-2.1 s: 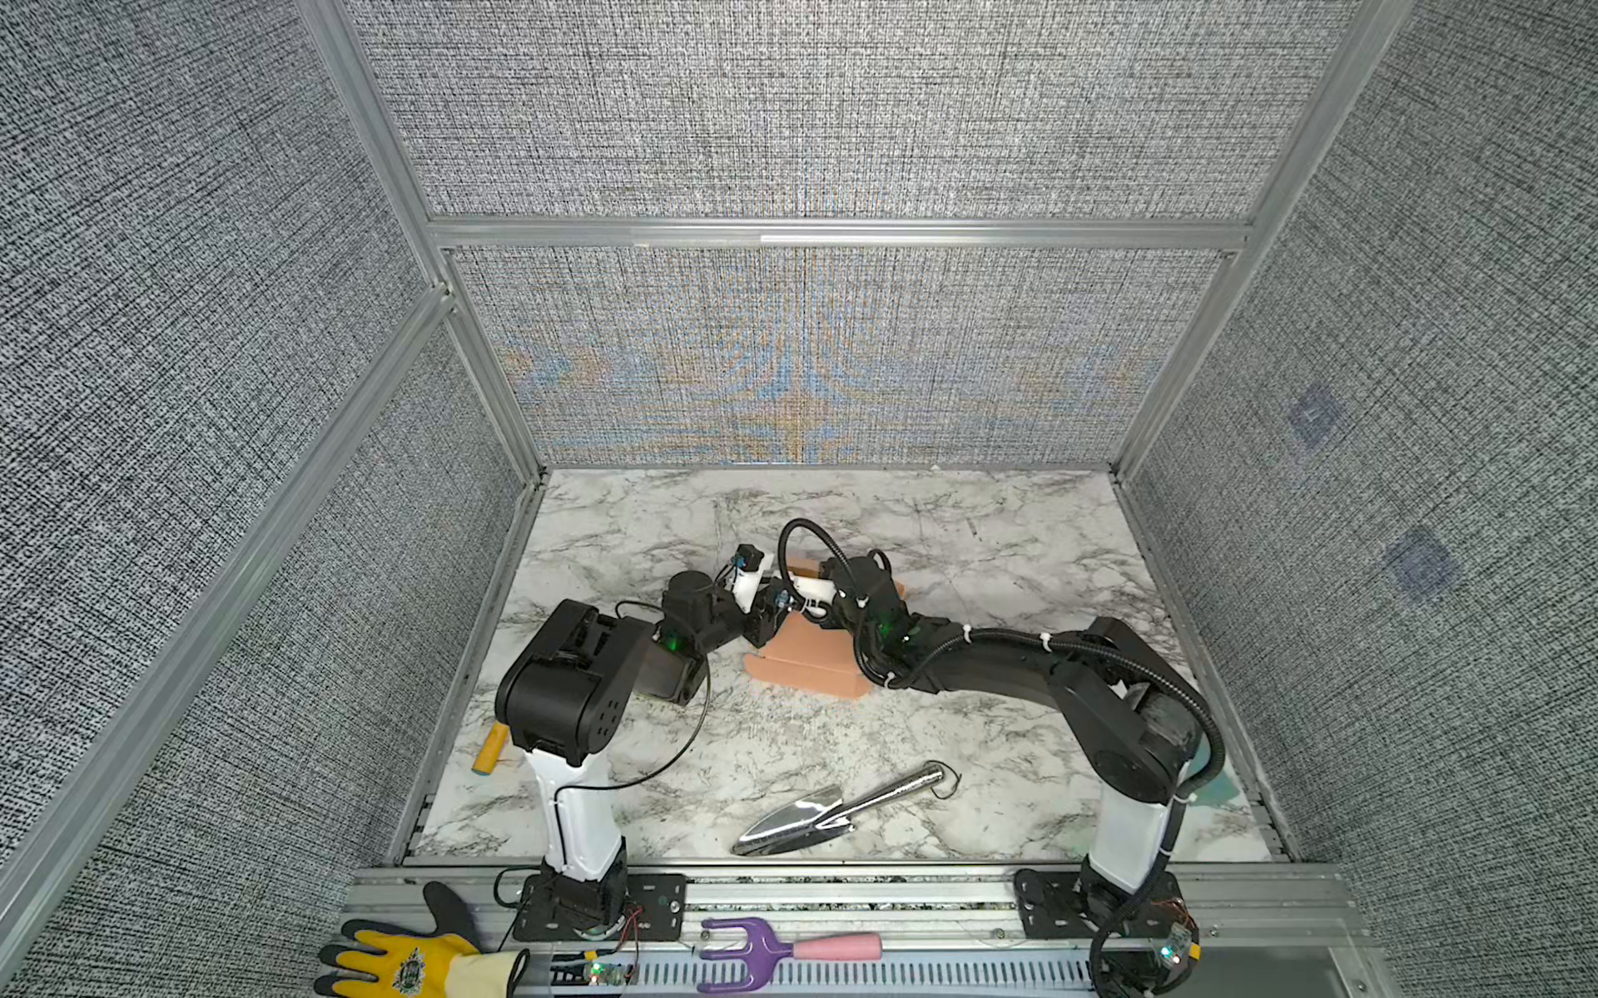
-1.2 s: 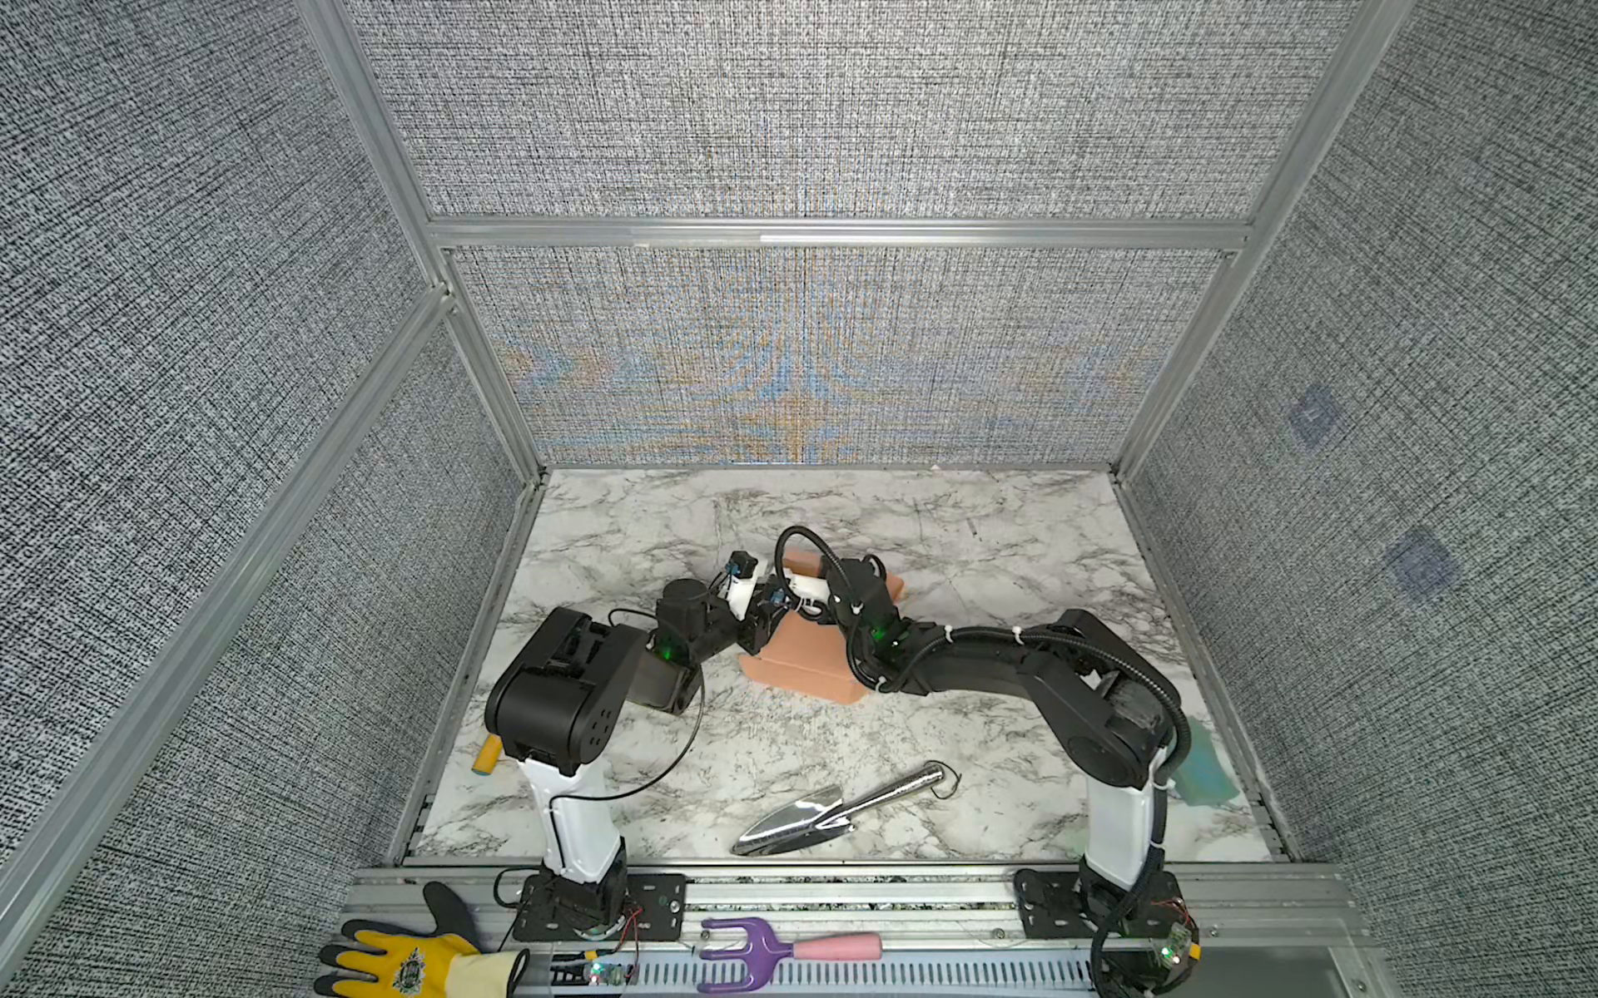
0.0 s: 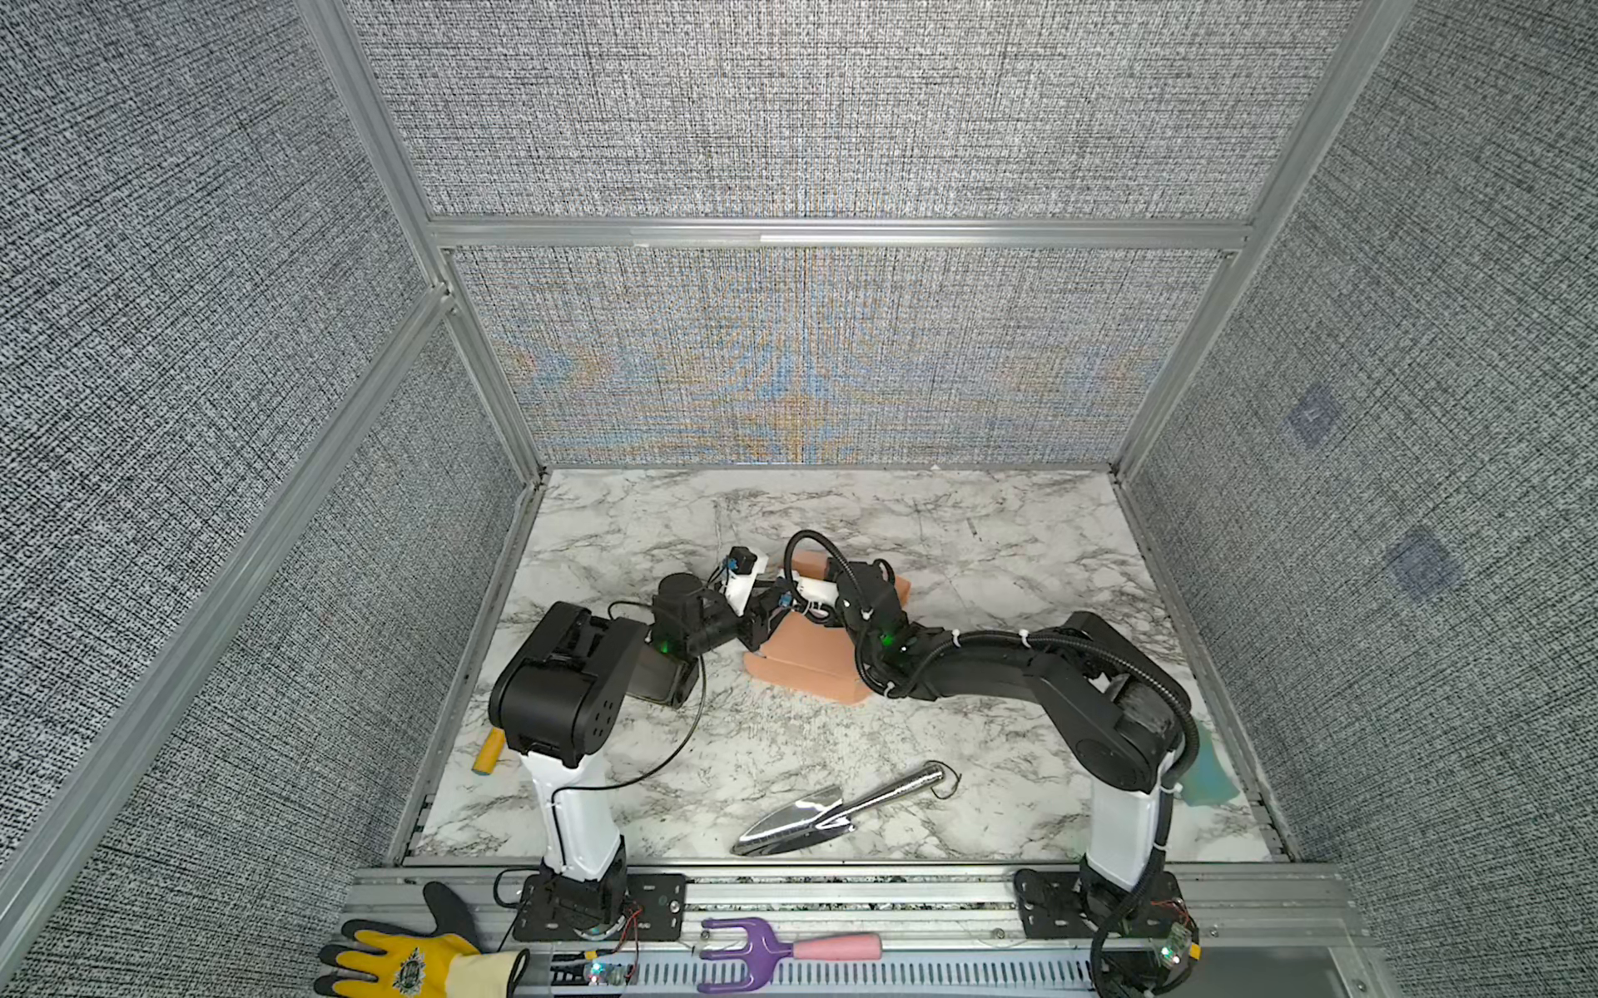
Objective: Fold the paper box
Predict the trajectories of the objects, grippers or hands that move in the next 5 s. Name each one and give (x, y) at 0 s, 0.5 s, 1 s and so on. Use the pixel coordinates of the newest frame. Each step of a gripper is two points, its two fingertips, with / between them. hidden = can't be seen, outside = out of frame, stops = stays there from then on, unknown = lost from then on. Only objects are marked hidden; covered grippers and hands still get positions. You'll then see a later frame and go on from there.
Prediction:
salmon paper box: (826, 629) (826, 629) (826, 630) (826, 631) (828, 631) (829, 630) (829, 628) (828, 628) (827, 627) (820, 610) (815, 586)
robot's left gripper: (781, 586)/(796, 600) (753, 590)/(770, 602) (751, 575)/(768, 587) (778, 579)/(794, 595) (785, 585)/(801, 601) (786, 579)/(801, 590) (785, 574)/(791, 578) (779, 569)/(793, 578) (775, 574)/(793, 585) (763, 568)/(778, 576) (741, 527)/(763, 534)
robot's right gripper: (831, 561)/(831, 559) (831, 562)/(832, 561) (830, 563)/(830, 562) (829, 564)/(830, 563) (830, 564)/(830, 563) (831, 562)/(831, 561) (832, 564)/(832, 562) (832, 562)/(832, 561) (835, 560)/(836, 559) (838, 556)/(838, 555) (864, 517)/(865, 515)

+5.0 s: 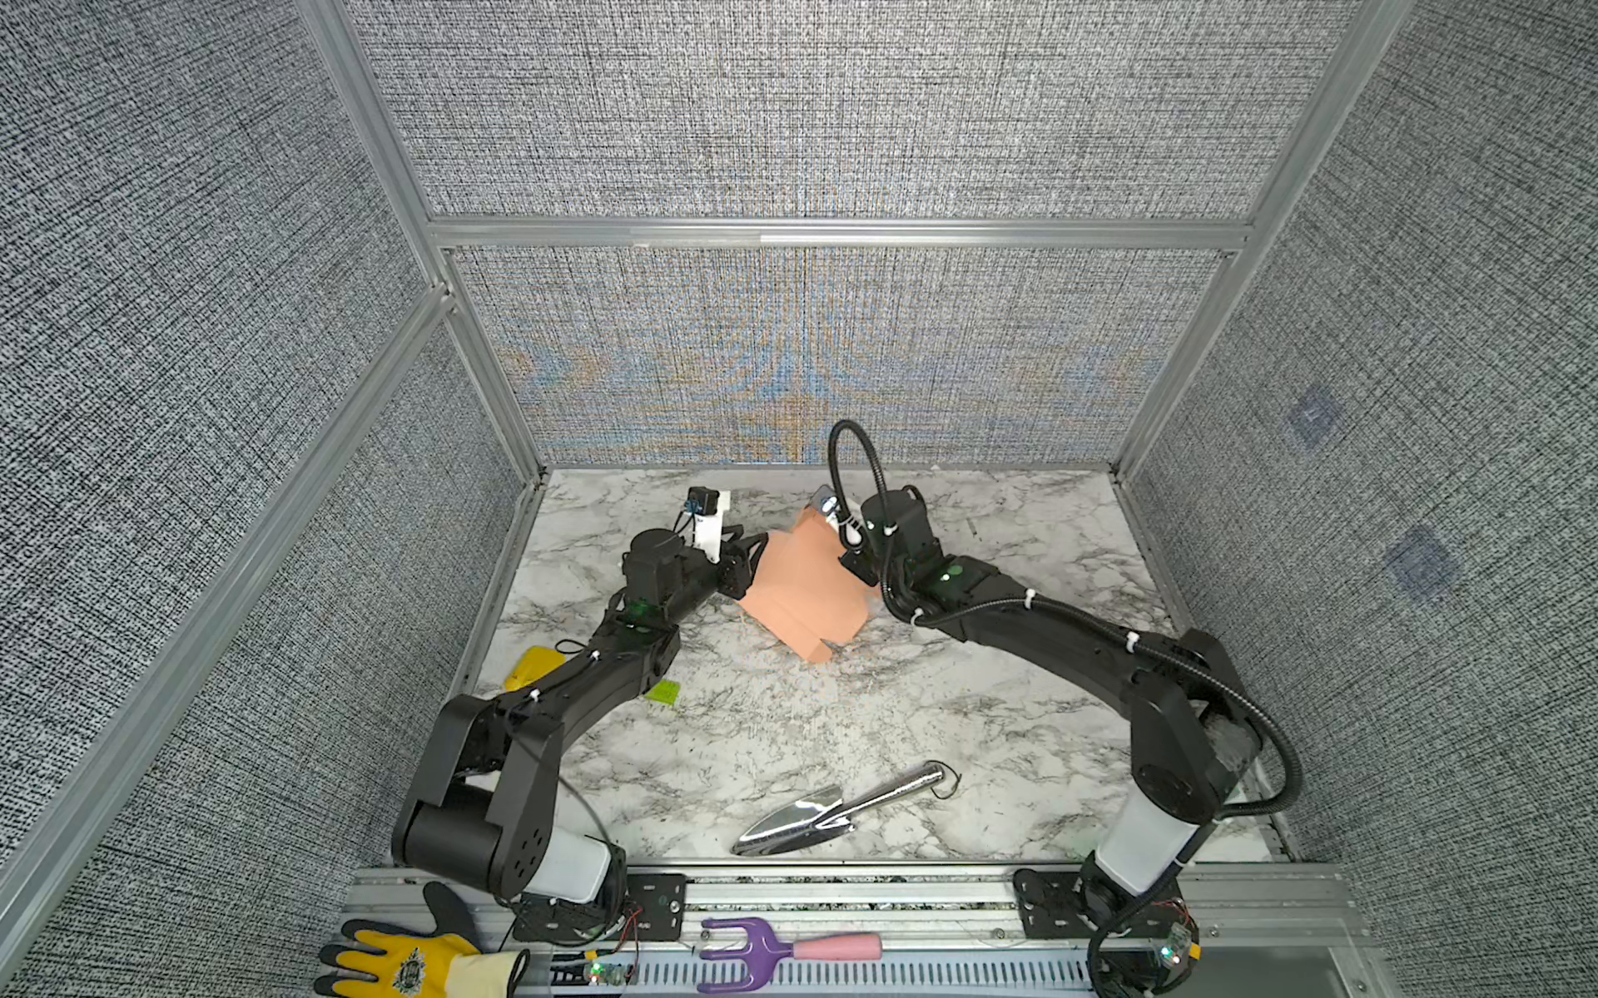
salmon paper box: (811, 586) (866, 586) (864, 604) (866, 605) (868, 606) (867, 611) (852, 630) (840, 636) (829, 638) (829, 622) (831, 623)
robot's left gripper: (743, 529)/(765, 537) (729, 547)/(753, 551) (779, 552)/(800, 562) (786, 528)/(807, 539) (799, 539)/(817, 551) (800, 523)/(818, 535) (784, 519)/(802, 526) (775, 545)/(792, 551) (755, 559)/(773, 563) stops
robot's right gripper: (859, 518)/(861, 517) (925, 547)/(927, 547) (921, 569)/(922, 569) (918, 555)/(920, 555) (922, 552)/(924, 551) (918, 556)/(919, 555) (907, 568)/(909, 567) (891, 572)/(892, 571) (860, 572)/(860, 571) (847, 559)/(847, 557) (847, 565)/(847, 564)

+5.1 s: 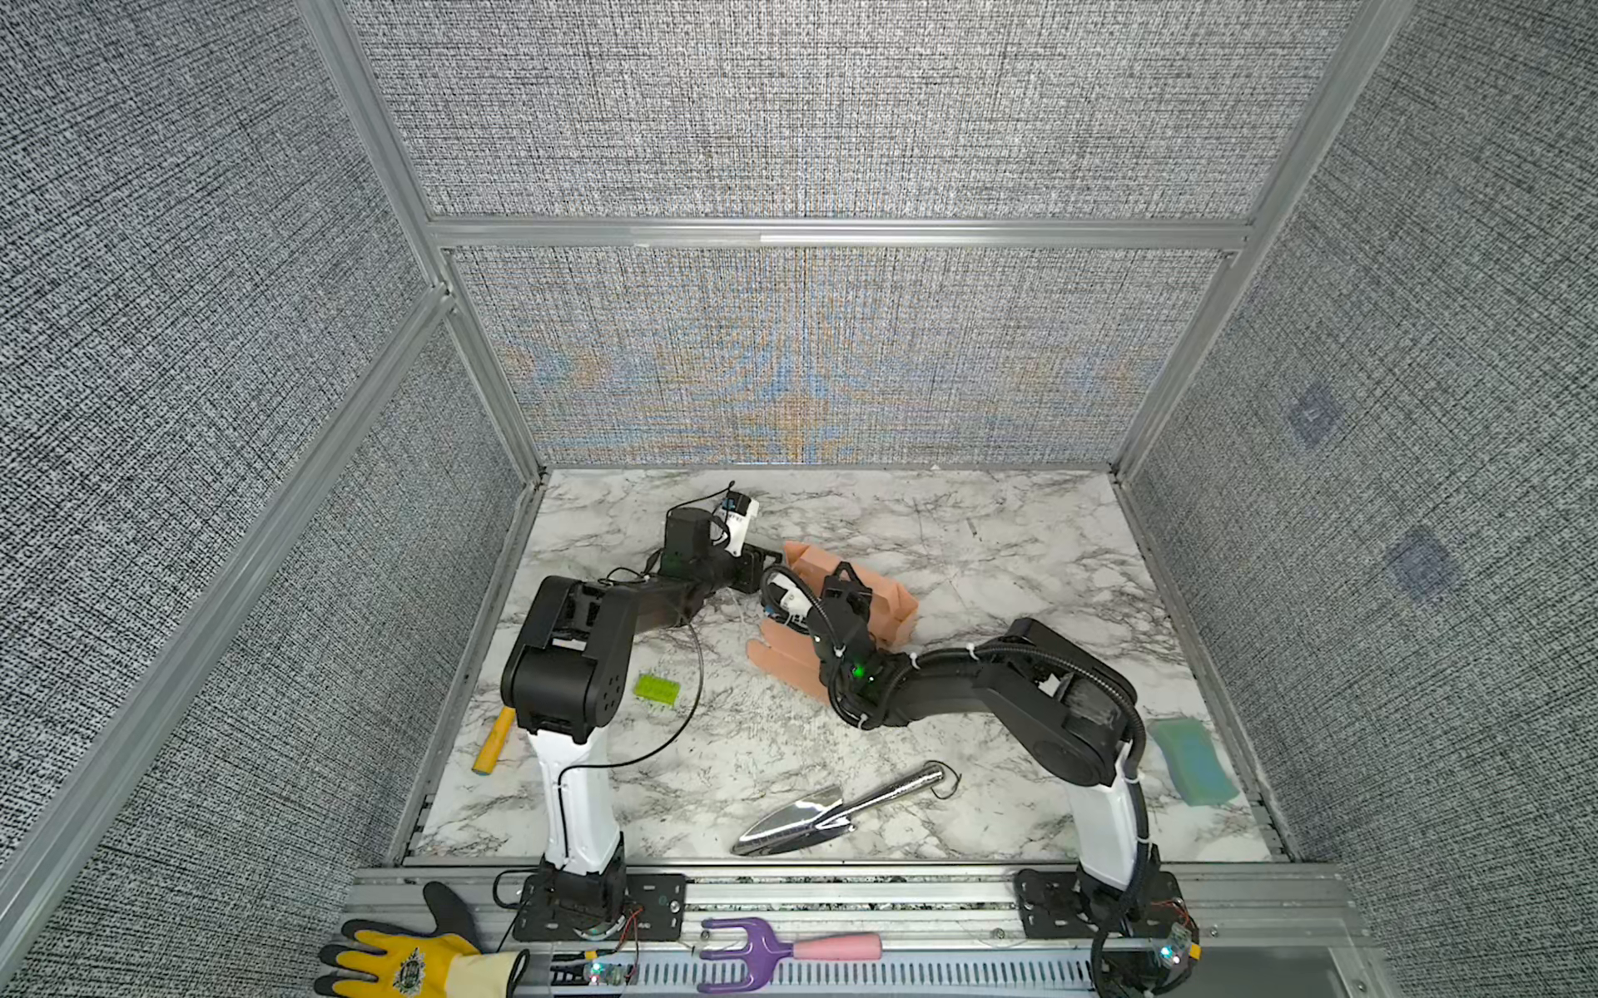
robot's left gripper: (763, 553)/(780, 558) (771, 557)/(788, 563) (776, 575)/(792, 581) (786, 571)/(801, 580) (787, 578)/(801, 588) (791, 582)/(804, 594) (803, 574)/(816, 586) (803, 575)/(808, 578) (804, 570)/(805, 570) (800, 558)/(802, 559) (794, 560)/(795, 560)
robot's right gripper: (845, 565)/(846, 564) (843, 570)/(843, 569) (845, 568)/(846, 567) (845, 571)/(845, 570) (847, 569)/(847, 568) (844, 570)/(845, 569) (847, 569)/(847, 567) (847, 570)/(847, 569) (841, 571)/(846, 560) (835, 561)/(859, 533) (887, 526)/(923, 508)

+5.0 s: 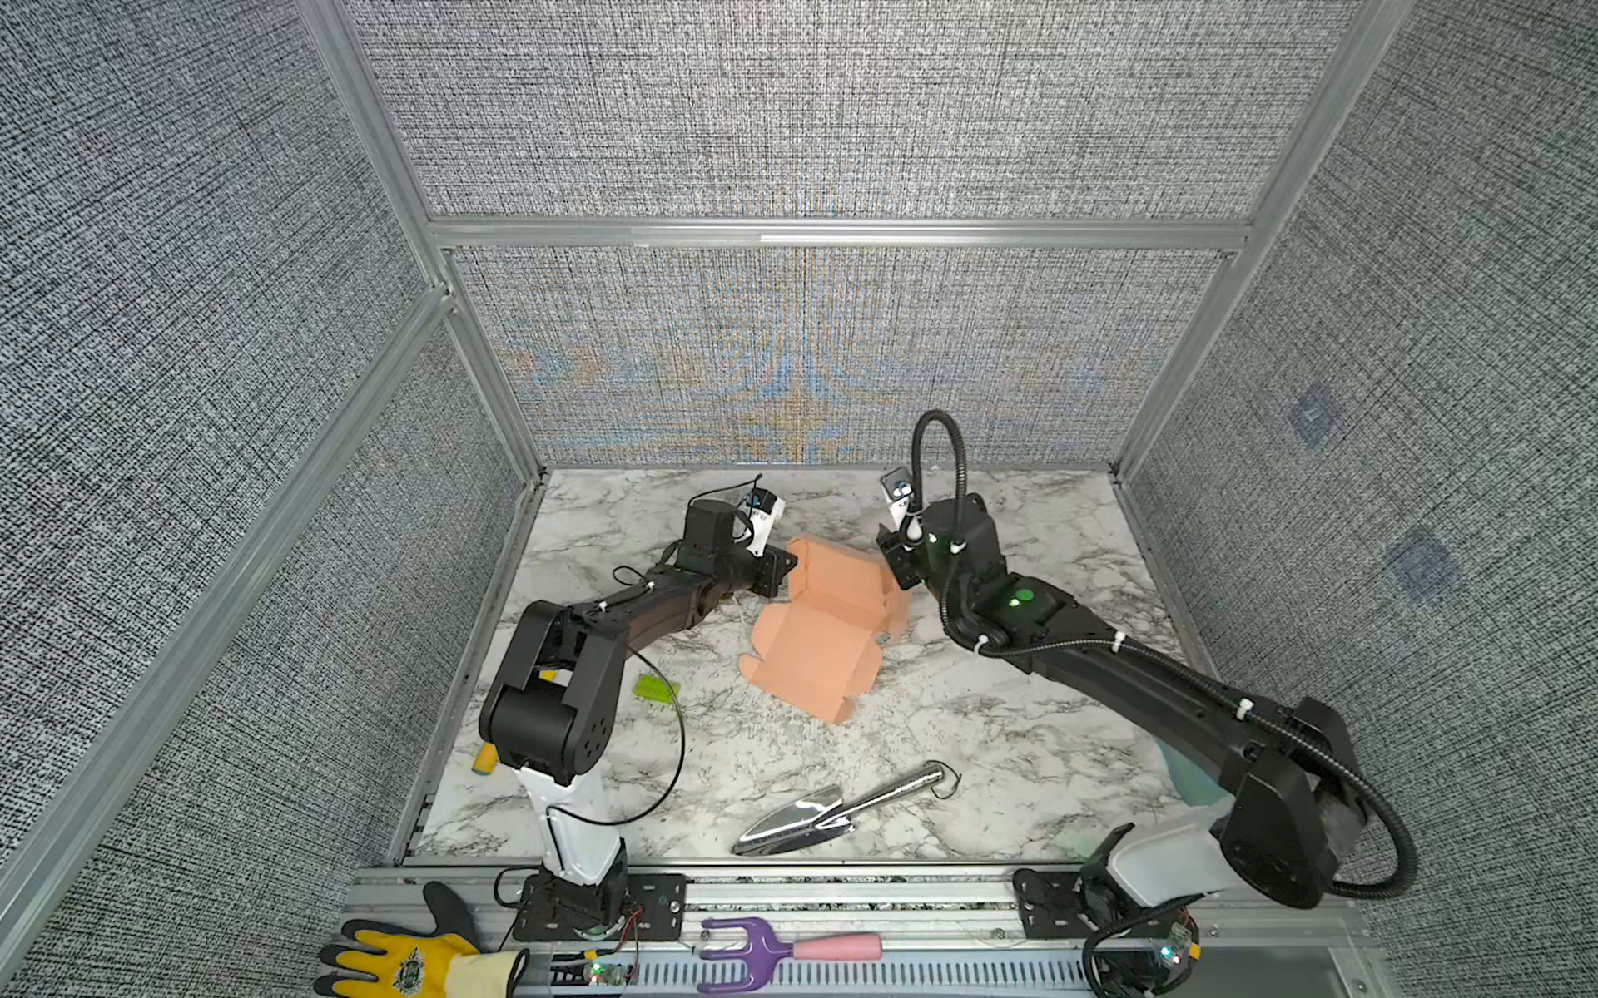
robot's left gripper: (794, 560)/(795, 561) (782, 576)/(783, 576) (766, 585)/(768, 585) (769, 584)/(770, 584) (772, 581)/(774, 581) (779, 574)/(780, 574) stops
robot's right gripper: (883, 526)/(918, 506) (934, 548)/(970, 543) (927, 595)/(954, 594) (902, 608)/(923, 602) (889, 604)/(906, 594) (866, 610)/(880, 596) (854, 613)/(873, 596) (869, 598)/(886, 589) (882, 585)/(888, 582) (888, 578)/(890, 578) (880, 590)/(902, 584)

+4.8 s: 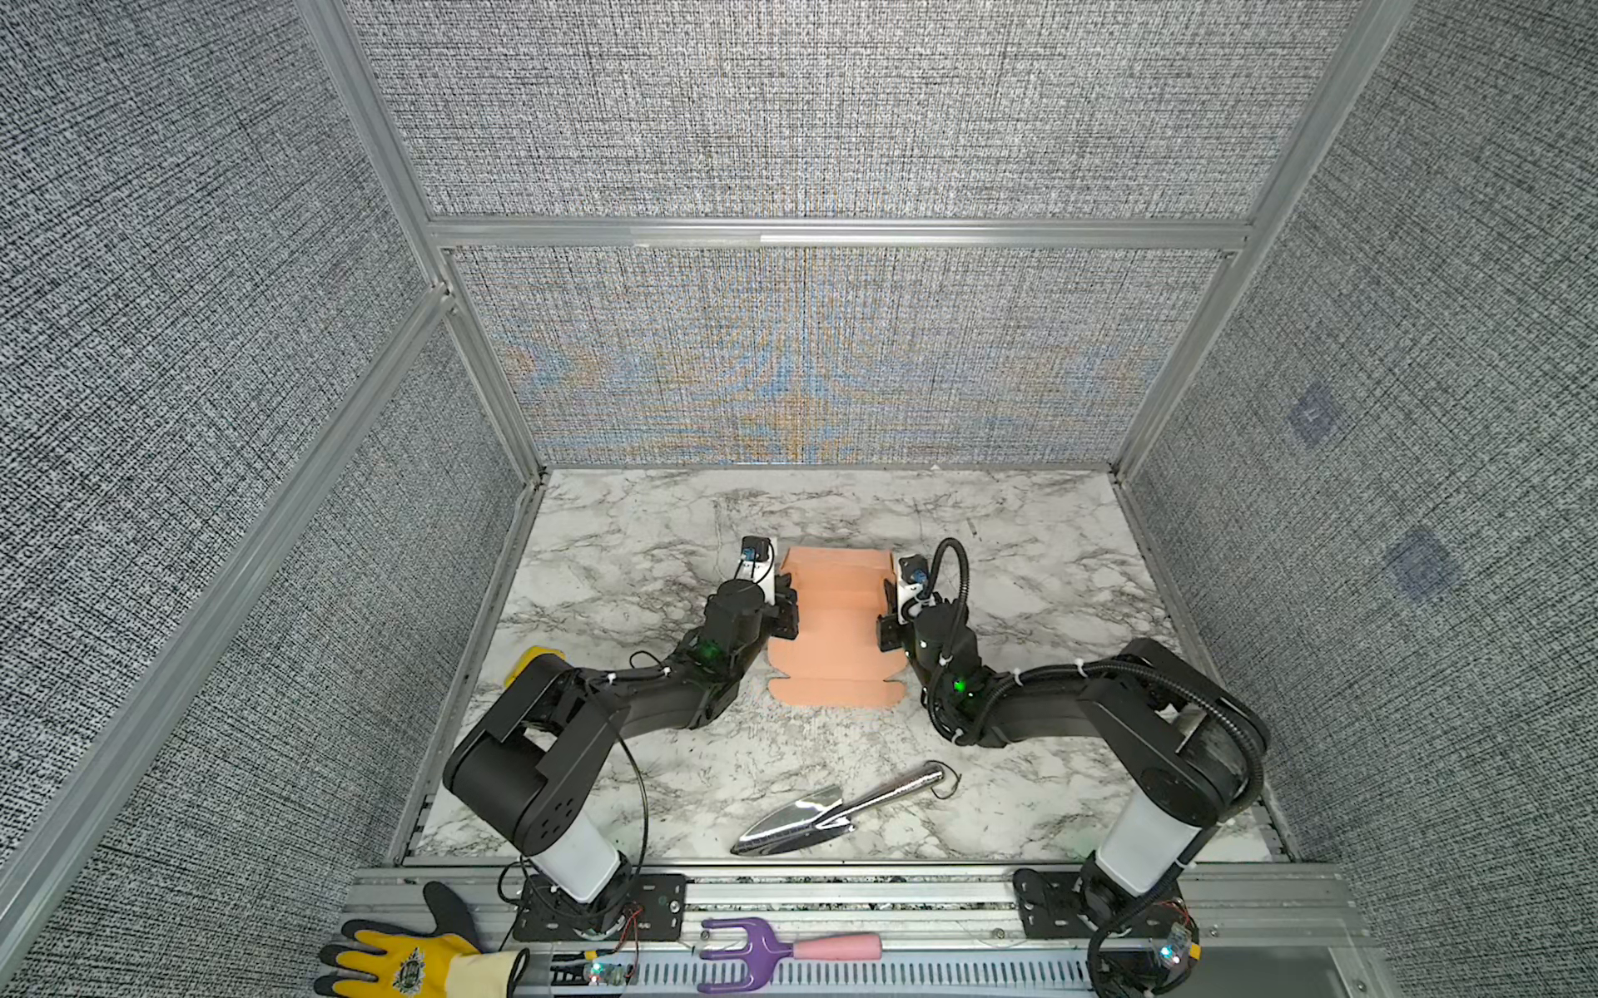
robot's right gripper: (887, 582)/(894, 581) (879, 590)/(907, 583) (881, 578)/(905, 572) (893, 569)/(896, 569) (896, 567)/(898, 567) (900, 571)/(903, 570) (898, 579)/(901, 579) (884, 589)/(898, 587) (883, 600)/(922, 589) (855, 549)/(889, 540) (817, 557)/(844, 544)

